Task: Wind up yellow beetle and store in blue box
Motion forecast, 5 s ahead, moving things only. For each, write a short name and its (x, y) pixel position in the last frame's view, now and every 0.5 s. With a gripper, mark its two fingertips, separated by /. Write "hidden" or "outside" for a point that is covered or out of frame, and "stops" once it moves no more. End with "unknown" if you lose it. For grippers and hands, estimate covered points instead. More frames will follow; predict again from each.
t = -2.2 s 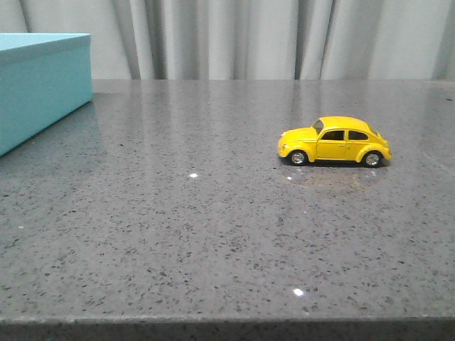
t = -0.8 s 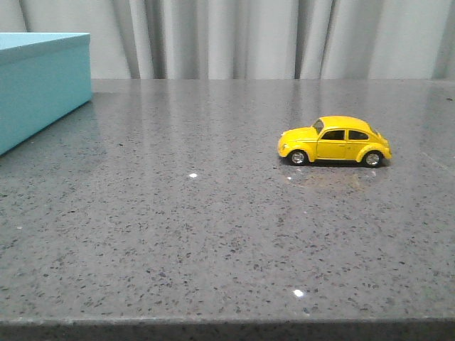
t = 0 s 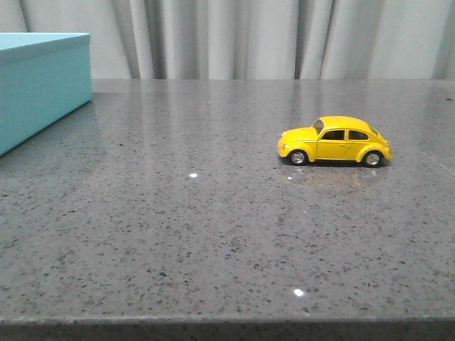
yellow toy beetle car: (335, 141) (335, 141) (335, 141) (335, 141) (335, 141) (335, 141) (335, 141) (339, 141) (343, 141) (393, 143) (406, 143)
robot's right gripper: outside outside outside (378, 24)/(431, 39) (318, 70)/(368, 80) (310, 96)/(360, 104) (310, 109)/(359, 115) (310, 113)/(360, 119) (317, 115)/(367, 118) (365, 118)/(418, 124) (399, 102)/(454, 106)

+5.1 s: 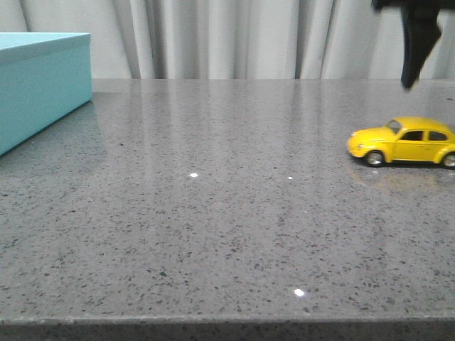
yellow toy beetle car: (408, 143) (232, 138) (77, 134) (69, 134) (69, 134) (69, 134) (69, 134) (69, 134) hidden hidden hidden
robot's left gripper: outside outside outside outside outside outside (70, 41)/(70, 66) (76, 86)/(72, 110) (75, 96)/(71, 113) (85, 12)/(88, 28) outside
robot's right gripper: (402, 77)/outside outside outside outside outside outside outside outside stops

